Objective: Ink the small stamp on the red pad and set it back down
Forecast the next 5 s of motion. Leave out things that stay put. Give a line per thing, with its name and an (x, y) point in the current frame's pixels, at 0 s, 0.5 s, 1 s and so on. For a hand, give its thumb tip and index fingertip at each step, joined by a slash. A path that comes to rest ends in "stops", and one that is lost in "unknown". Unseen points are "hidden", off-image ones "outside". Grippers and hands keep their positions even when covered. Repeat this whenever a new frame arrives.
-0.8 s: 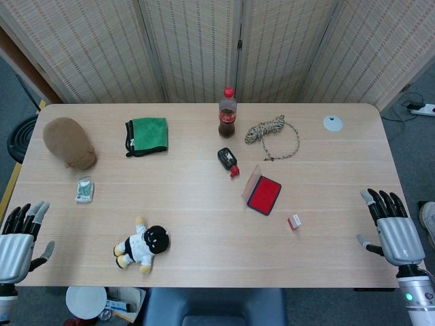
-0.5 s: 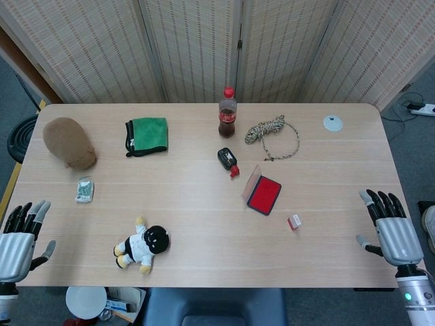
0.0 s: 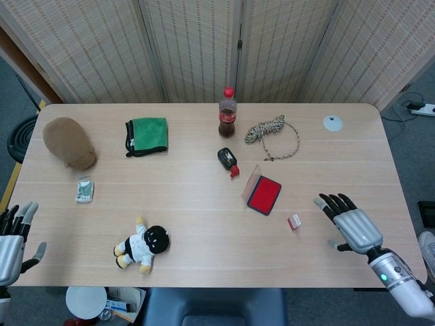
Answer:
small red and white stamp: (294, 222) (294, 222) (294, 222) (294, 222) (294, 222) (294, 222) (295, 222) (294, 221) (290, 215) (281, 204) (274, 198)
right robot hand: (328, 241)/(314, 200) (307, 243)/(287, 211) (307, 237)/(292, 209) (302, 233)/(289, 208) (298, 230)/(287, 209) (297, 228)/(288, 211) (298, 227)/(291, 213) (298, 226)/(292, 214) (293, 220)/(288, 208) (283, 211)/(278, 197) (276, 204)/(271, 192)

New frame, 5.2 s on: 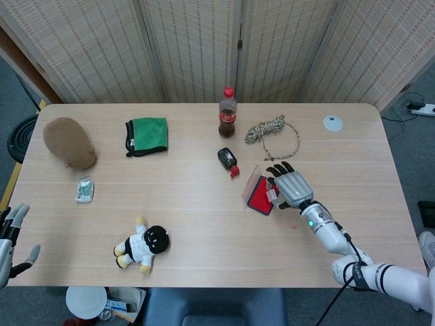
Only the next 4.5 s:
small red and white stamp: (271, 196) (268, 195) (268, 194) (271, 194) (280, 197) (292, 208) (293, 212) stops
right robot hand: (273, 202)/(268, 190) (270, 200)/(265, 188) (271, 200)/(266, 188) (273, 200)/(269, 187) (282, 202)/(278, 190) (295, 213)/(290, 202) (296, 217)/(290, 205) (295, 218)/(289, 206) (297, 219)/(287, 201) (297, 219)/(283, 191)

